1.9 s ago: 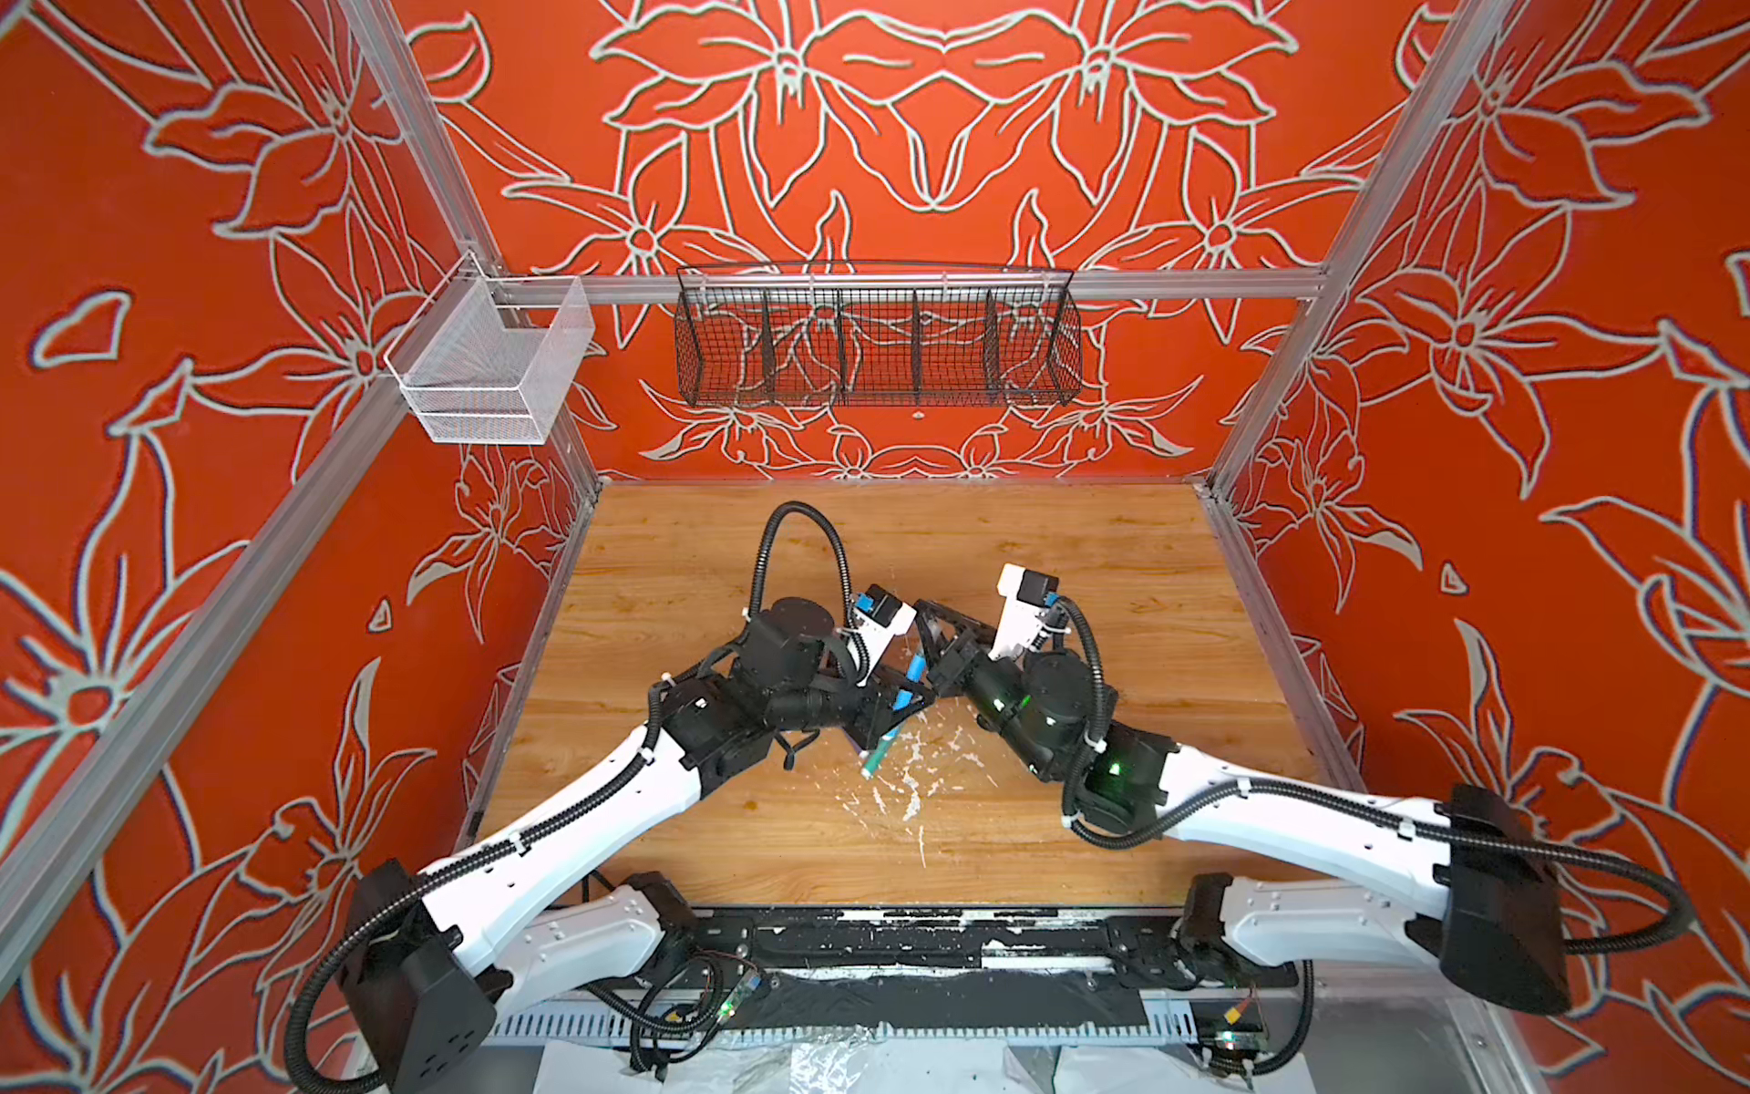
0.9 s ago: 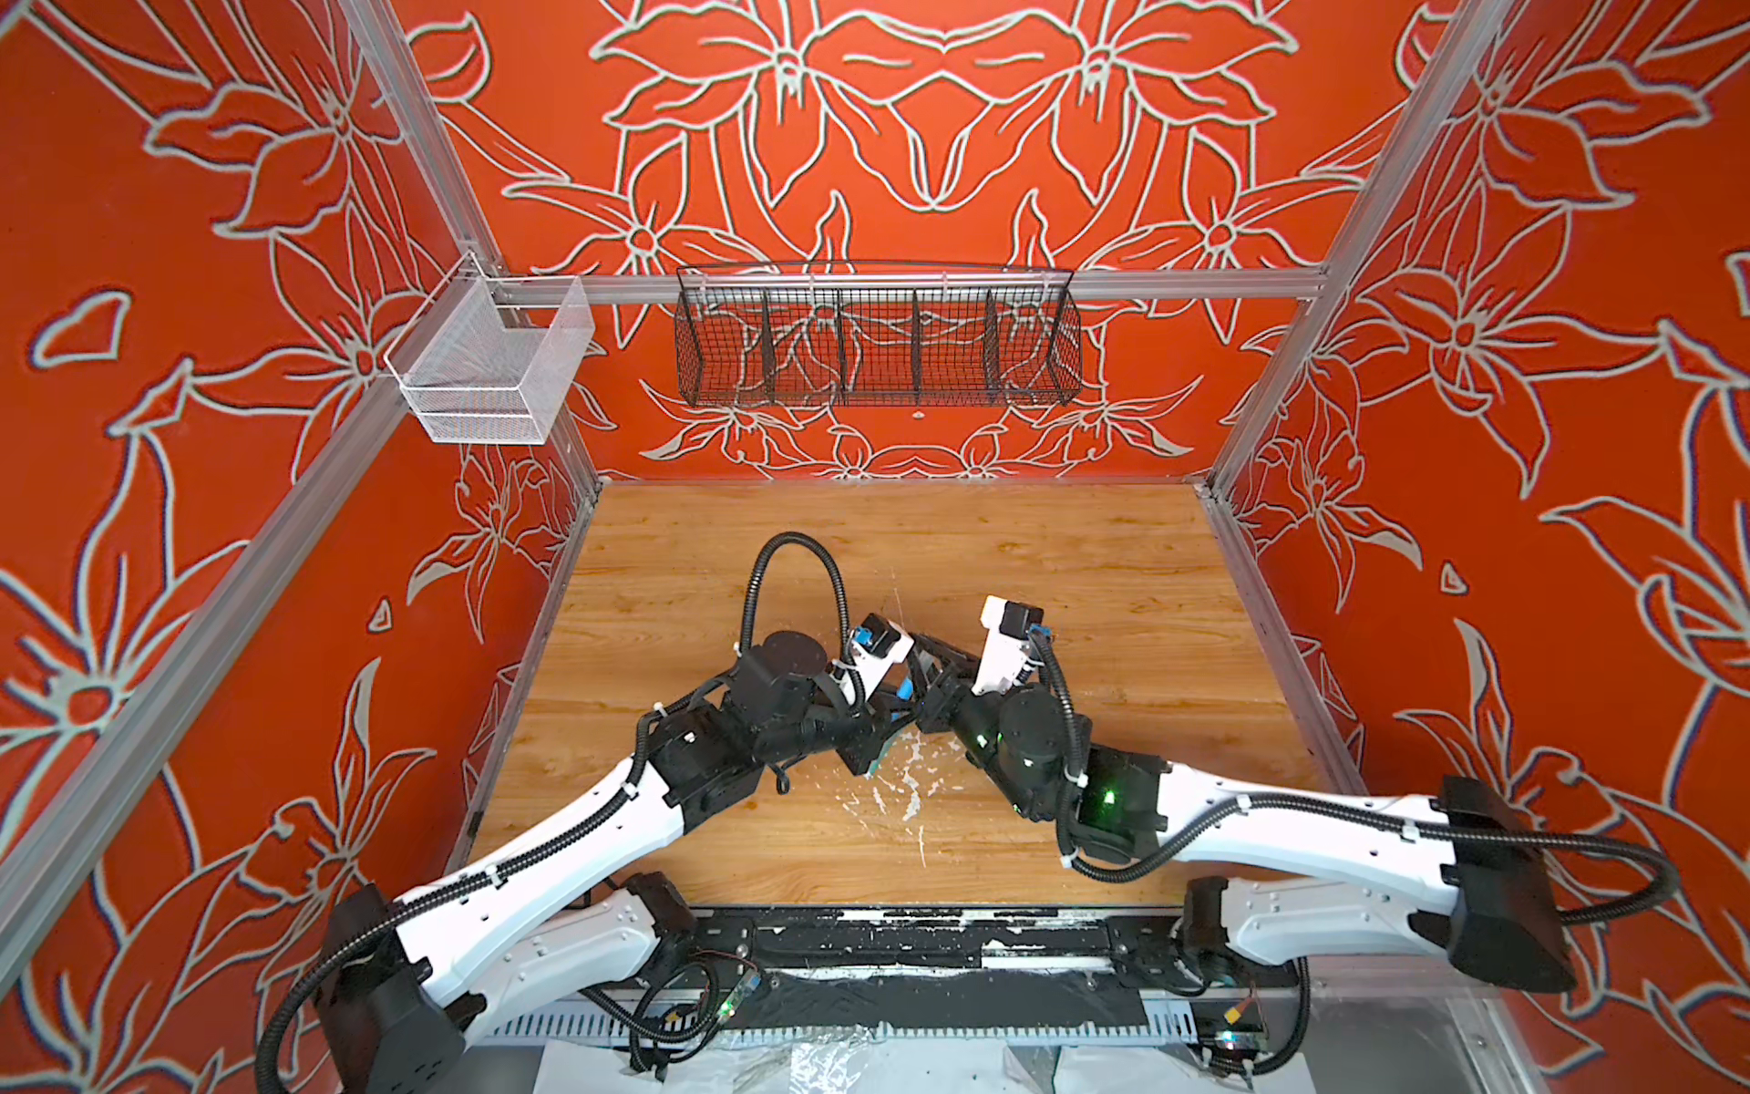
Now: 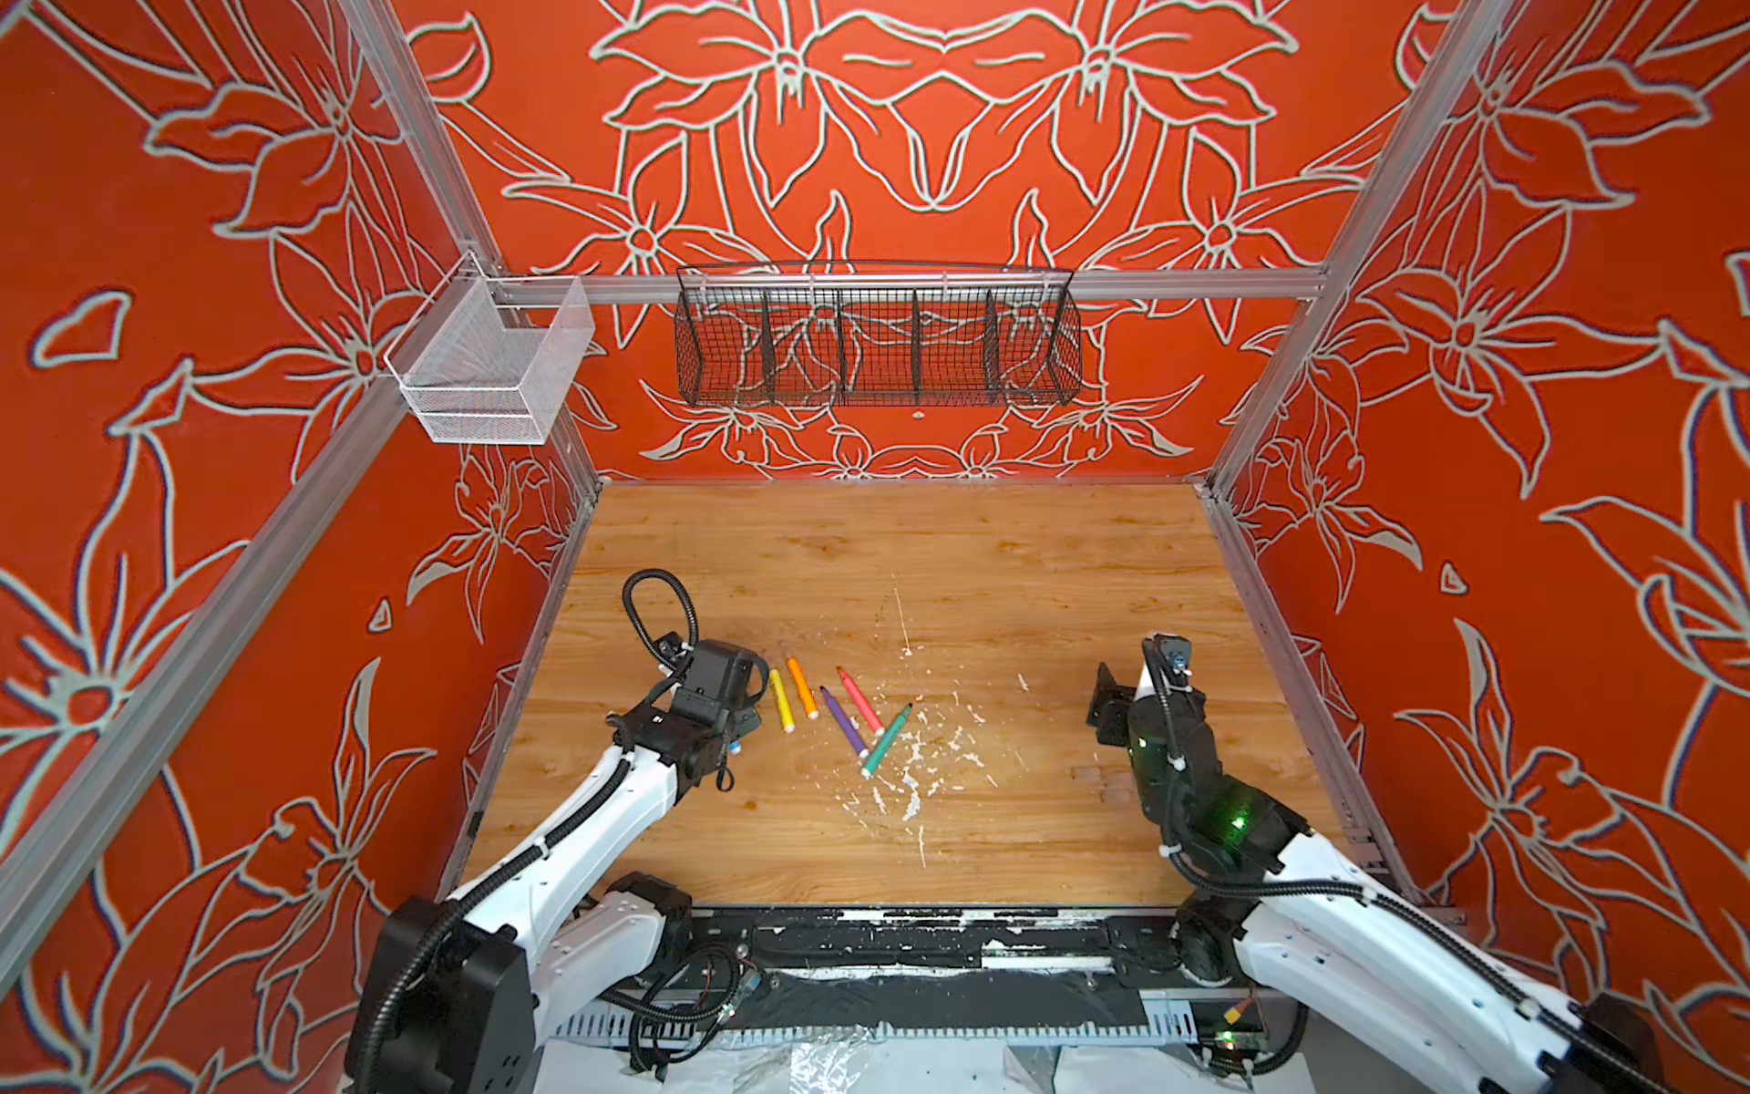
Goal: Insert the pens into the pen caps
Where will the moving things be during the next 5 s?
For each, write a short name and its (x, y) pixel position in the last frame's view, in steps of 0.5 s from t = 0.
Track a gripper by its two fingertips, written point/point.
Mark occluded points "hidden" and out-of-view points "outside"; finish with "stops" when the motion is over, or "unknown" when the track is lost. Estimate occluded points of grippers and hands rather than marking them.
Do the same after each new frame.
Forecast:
blue pen: (733, 730) (750, 717) (765, 705) (773, 700) (776, 700) (785, 700) (787, 700) hidden hidden (787, 700) (787, 700)
robot's left gripper: (716, 711)/(724, 706) (742, 722)/(750, 718) (760, 701)/(767, 697) (779, 689)/(786, 685) (778, 696)/(787, 691) (781, 696)/(792, 690) (784, 681)/(794, 676) (805, 673)/(818, 667) (828, 701)/(840, 696) (853, 704)/(869, 699) (864, 708)/(874, 706)

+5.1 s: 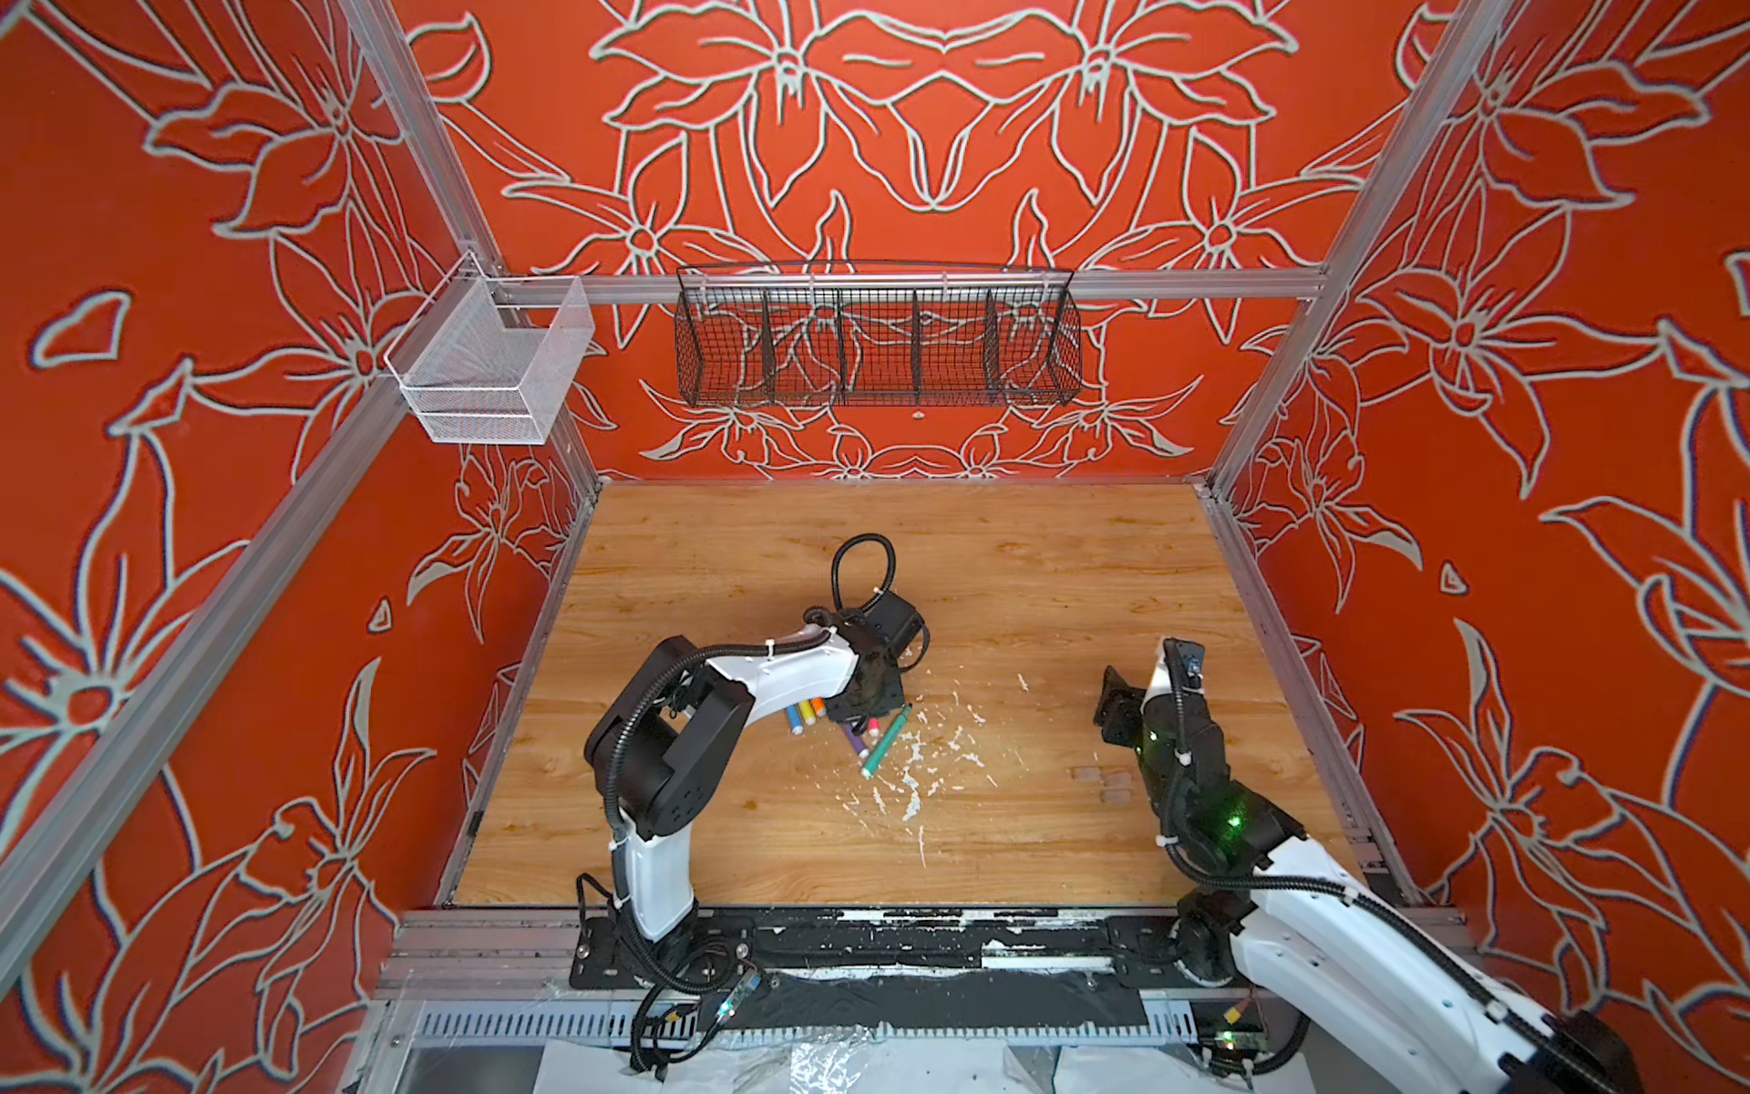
pink pen: (864, 708) (867, 708) (900, 656) (946, 689) (960, 700) (951, 697) (938, 689) stops
robot's left gripper: (866, 706)/(873, 705) (868, 708)/(875, 707) (897, 674)/(904, 675) (943, 700)/(949, 703) stops
robot's right gripper: (1109, 669)/(1162, 679) (1107, 670)/(1160, 680) (1045, 663)/(1080, 667) (976, 675)/(1003, 675) (953, 670)/(963, 671) (937, 676)/(942, 677) (962, 682)/(978, 682) (1047, 755)/(1079, 755) (1048, 777)/(1086, 781) stops

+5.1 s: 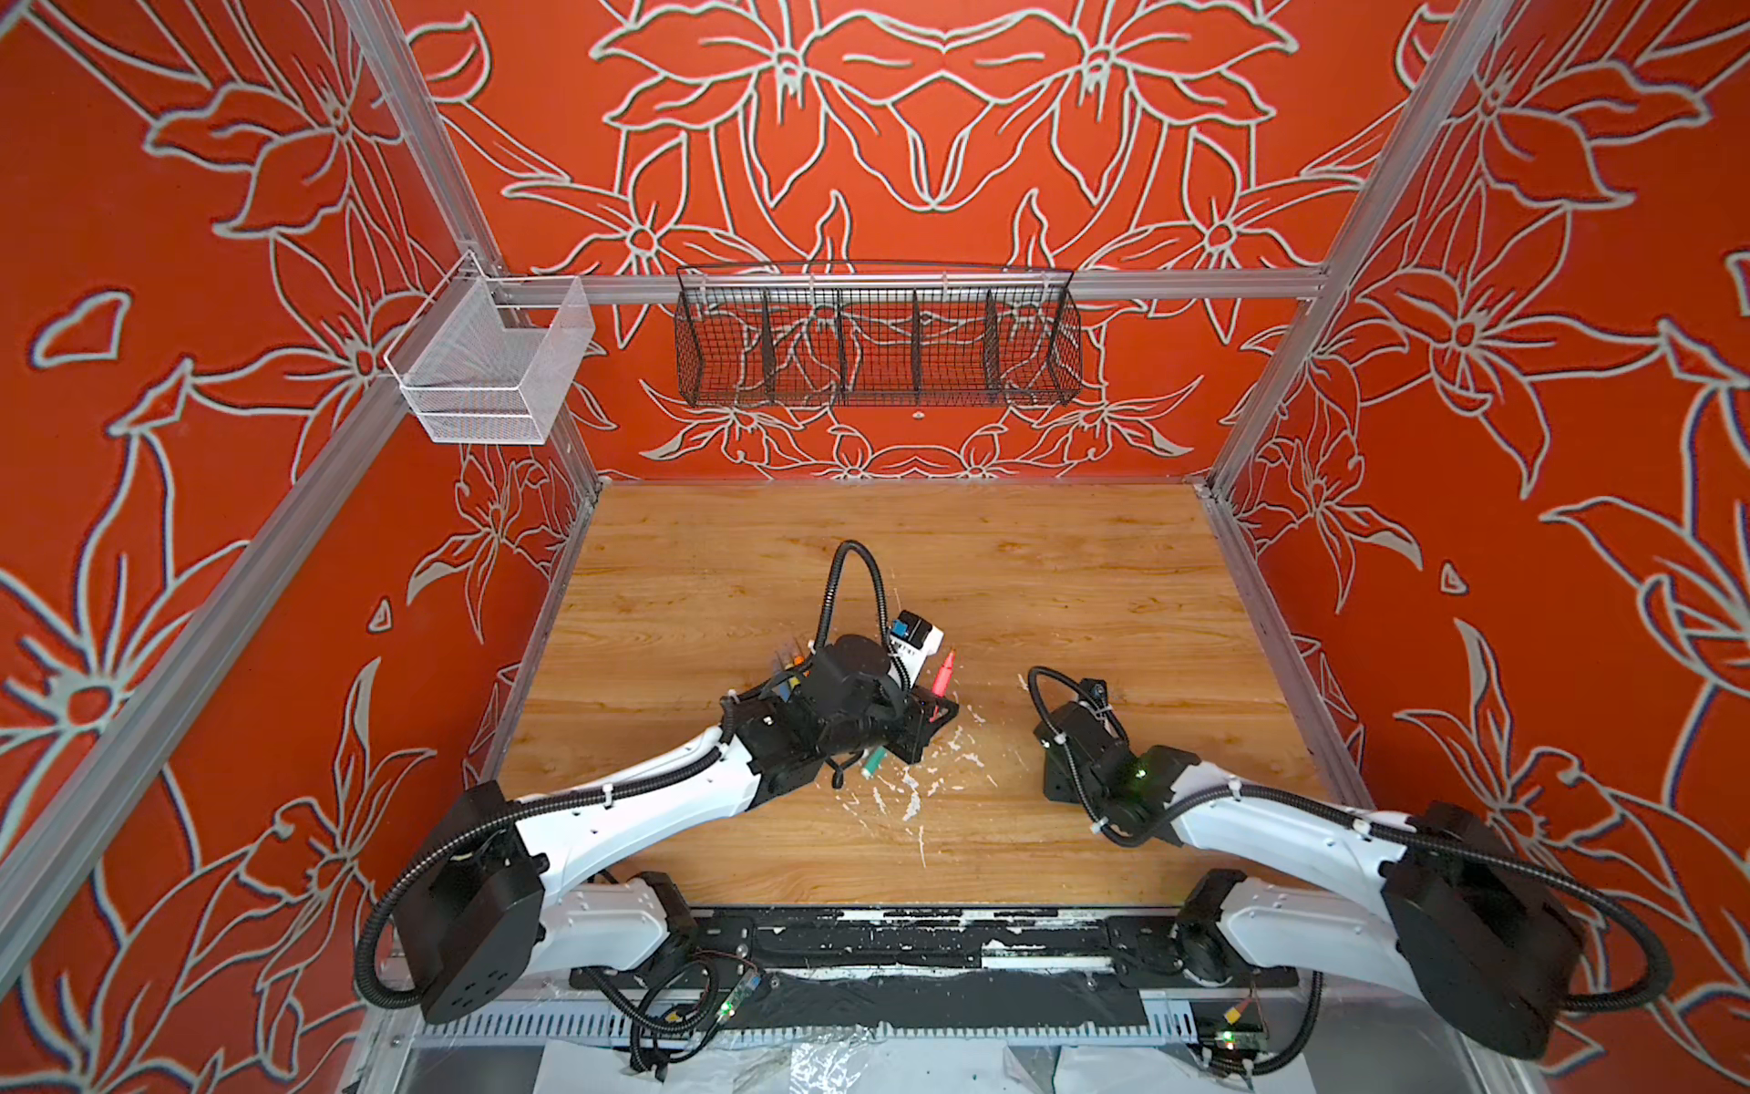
clear pen cap: hidden hidden hidden hidden hidden (1014, 640) (989, 624) (979, 623) (972, 625) (968, 626) (956, 635)
robot's right gripper: (1052, 761)/(1089, 765) (1054, 757)/(1082, 760) (1064, 761)/(1078, 762) (1070, 768)/(1081, 769) (1056, 735)/(1067, 737) (1009, 644)/(1018, 644) (985, 624)/(991, 625) (964, 628)/(970, 629) stops

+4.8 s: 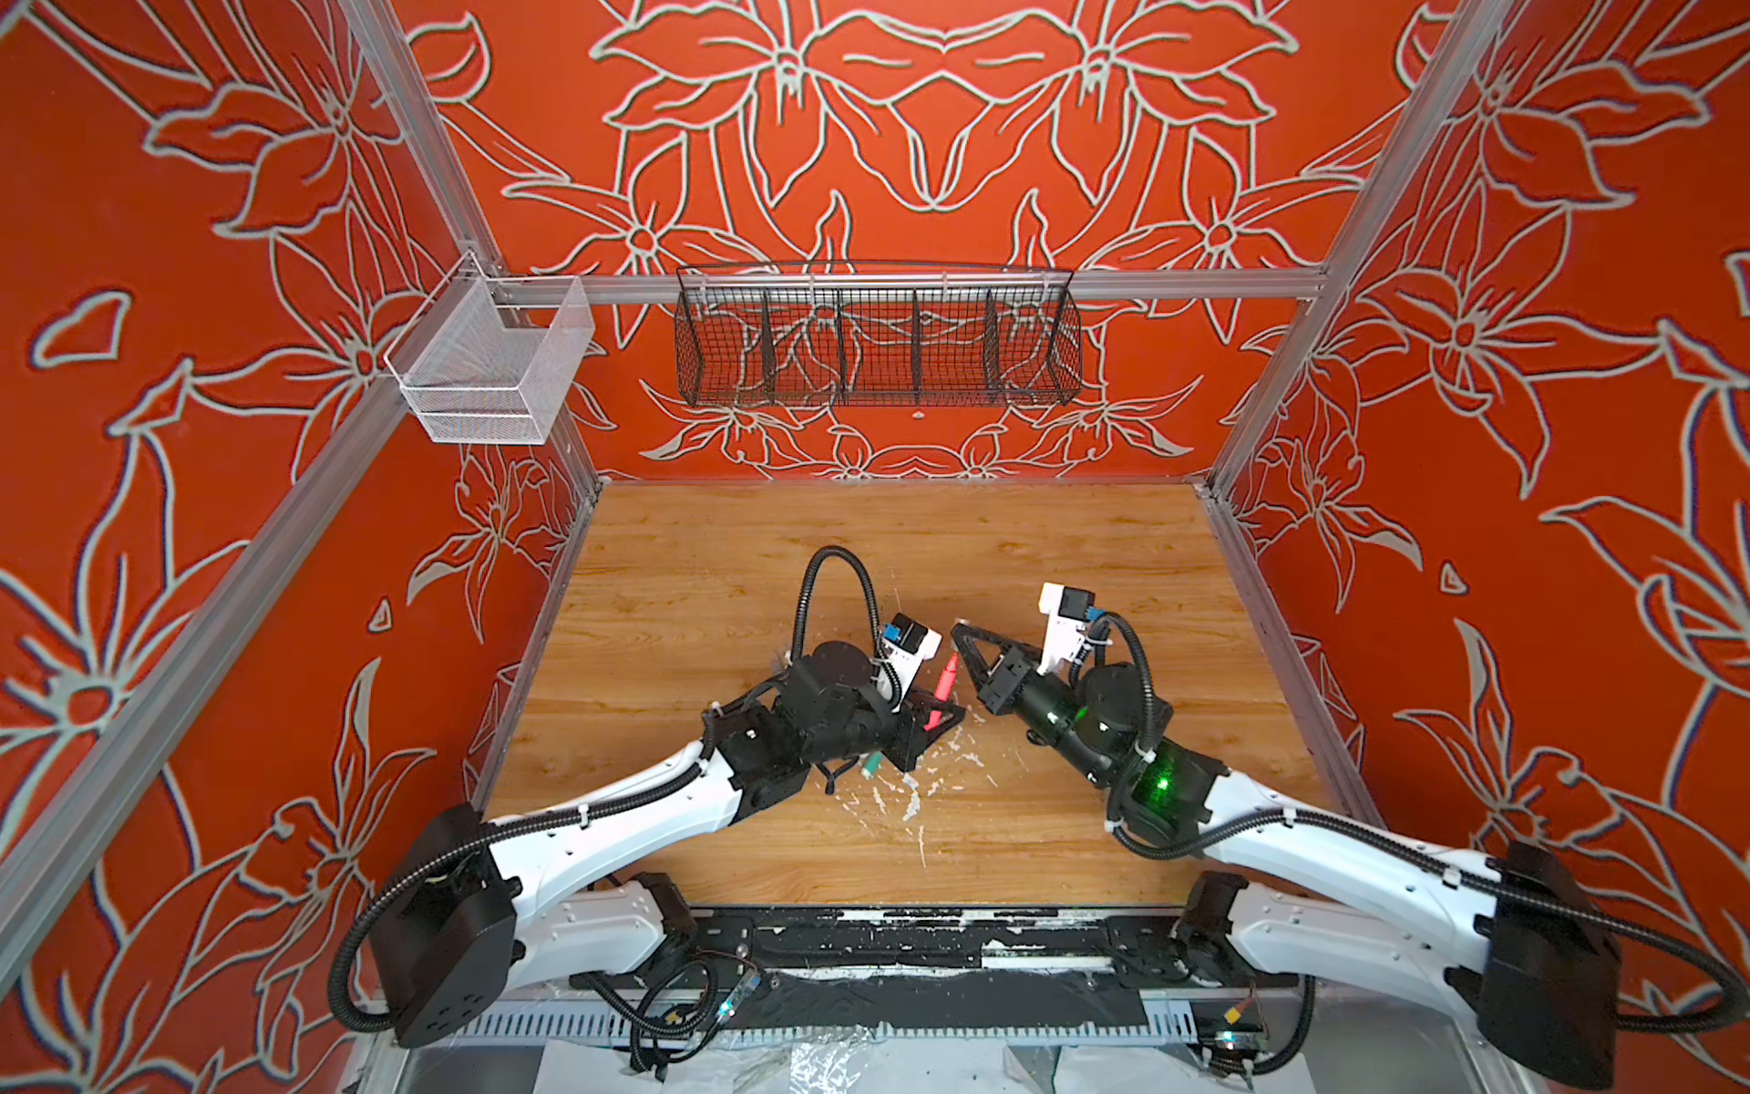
clear pen cap: (960, 629) (951, 643) (938, 670) (944, 665) (950, 660) (948, 660) (944, 661) (939, 663) (935, 662) (941, 648) (934, 664)
robot's right gripper: (953, 631)/(958, 631) (946, 647)/(951, 647) (931, 674)/(936, 674) (922, 694)/(932, 693) (964, 673)/(985, 667) (956, 656)/(980, 654) (926, 640)/(944, 638) (927, 644)/(933, 643) (919, 643)/(923, 640) (921, 634)/(924, 628) (920, 663)/(920, 653)

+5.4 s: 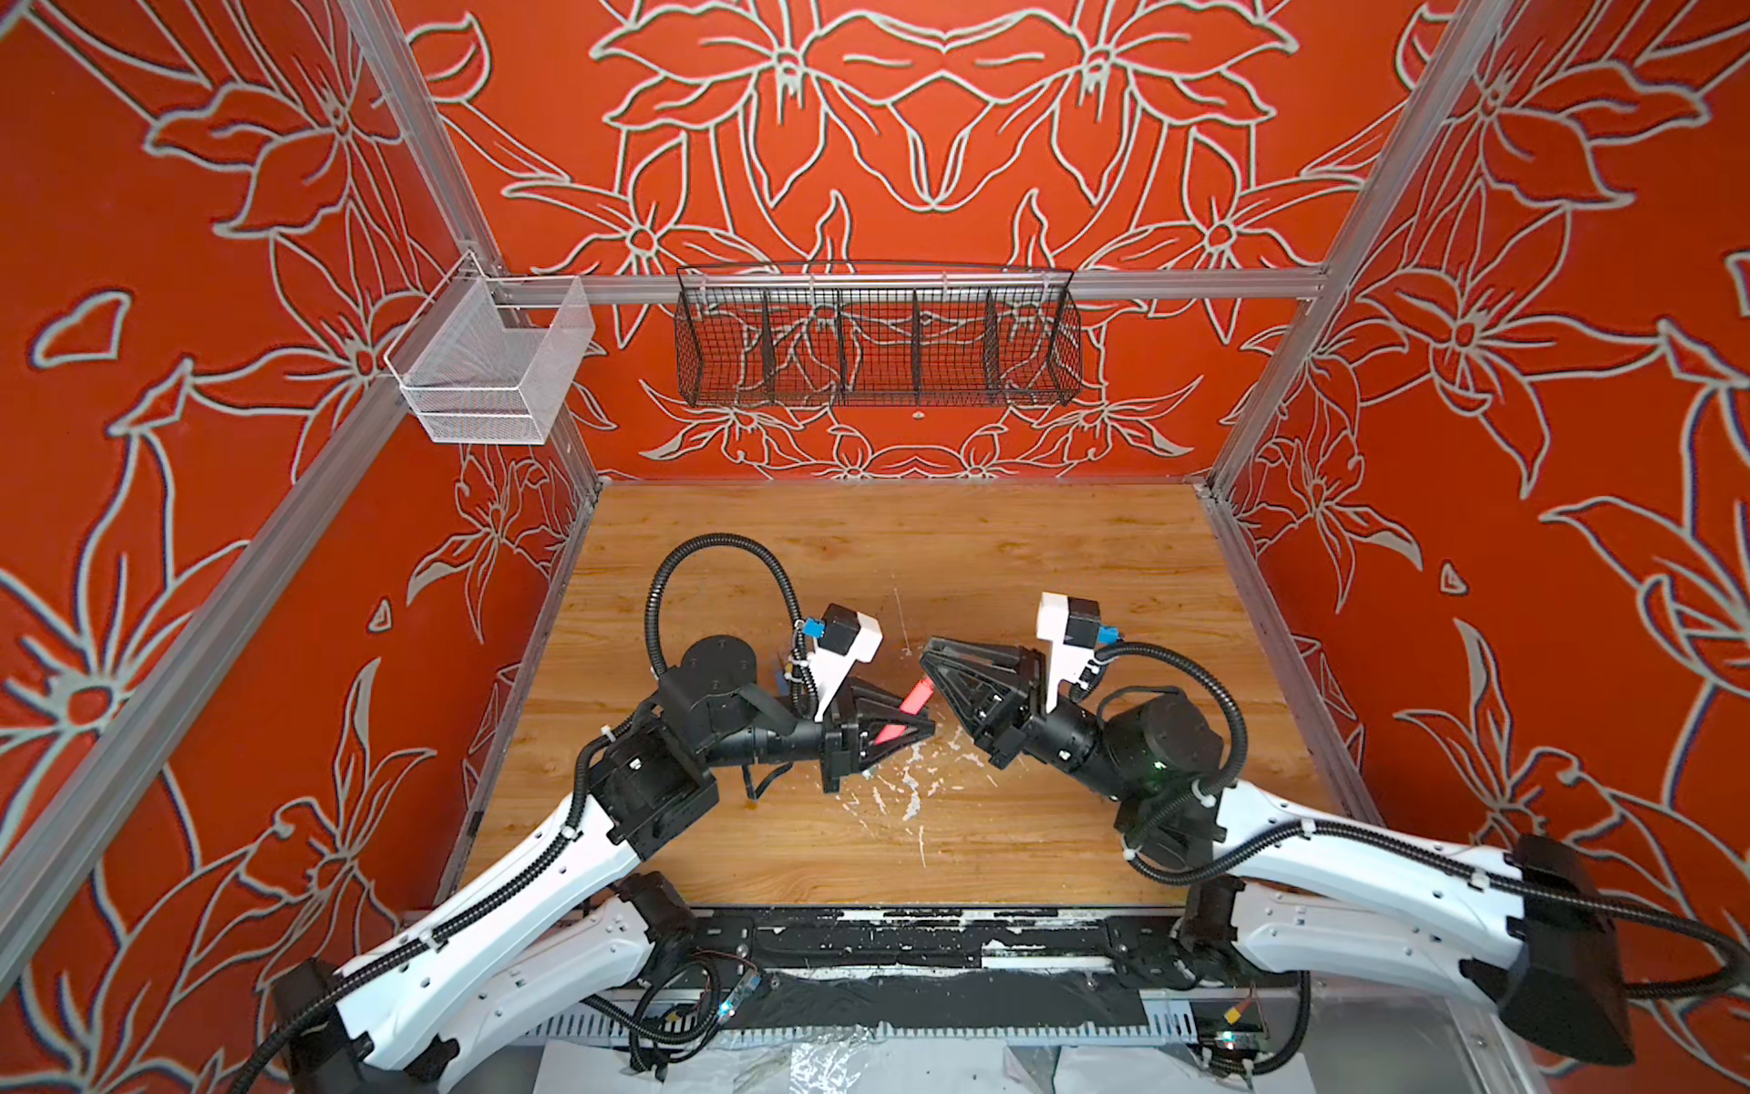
pink pen: (905, 708) (883, 662) (867, 665) (877, 672) (873, 679) (870, 679) (870, 664) (862, 664) (841, 664) (766, 626) hidden
clear pen cap: (930, 676) (902, 618) (878, 624) (891, 636) (889, 644) (887, 643) (886, 631) hidden hidden (755, 588) hidden
robot's left gripper: (925, 708)/(928, 716) (900, 669)/(906, 675) (878, 670)/(885, 675) (886, 678)/(894, 685) (885, 679)/(893, 686) (879, 676)/(887, 682) (886, 640)/(894, 646) (872, 664)/(879, 670) (861, 658)/(868, 665) (760, 645)/(769, 643) (735, 725)/(743, 721)
robot's right gripper: (913, 673)/(916, 660) (880, 698)/(897, 665) (911, 720)/(935, 695) (893, 668)/(923, 651) (865, 613)/(885, 607) (859, 627)/(867, 624) (872, 593)/(879, 592) (852, 620)/(858, 618) (847, 622)/(855, 621) (926, 637)/(960, 628) (1042, 645)/(1097, 641)

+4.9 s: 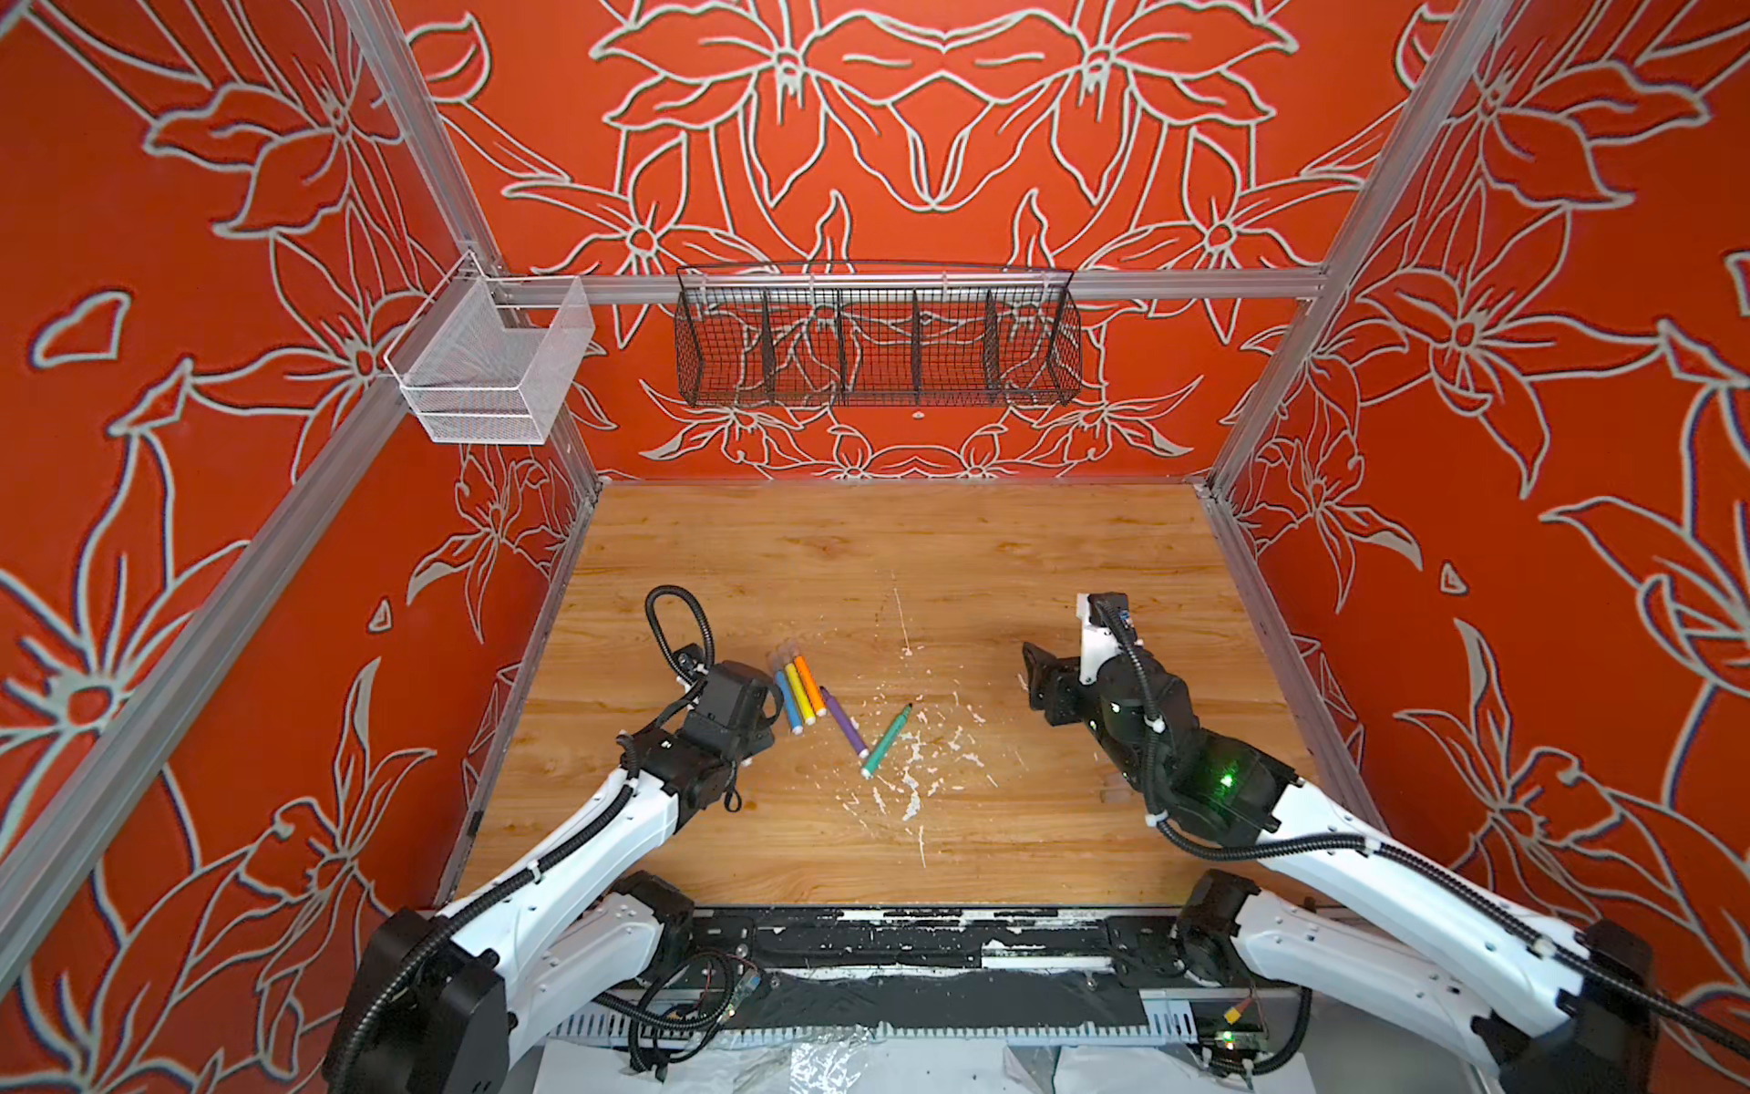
pink pen: hidden (757, 741) (768, 712) (781, 684) (787, 686) (787, 686) hidden (787, 686) (787, 686) (787, 686) hidden
robot's left gripper: (732, 719)/(740, 716) (754, 740)/(761, 736) (761, 708)/(768, 704) (777, 684)/(785, 678) (781, 684)/(793, 675) (780, 682)/(804, 672) (823, 727)/(850, 718) (839, 733)/(865, 724) (846, 727)/(863, 721) (855, 720)/(861, 718) (884, 631)/(890, 630)
robot's right gripper: (1026, 645)/(1080, 639) (1093, 658)/(1150, 664) (1087, 658)/(1141, 664) stops

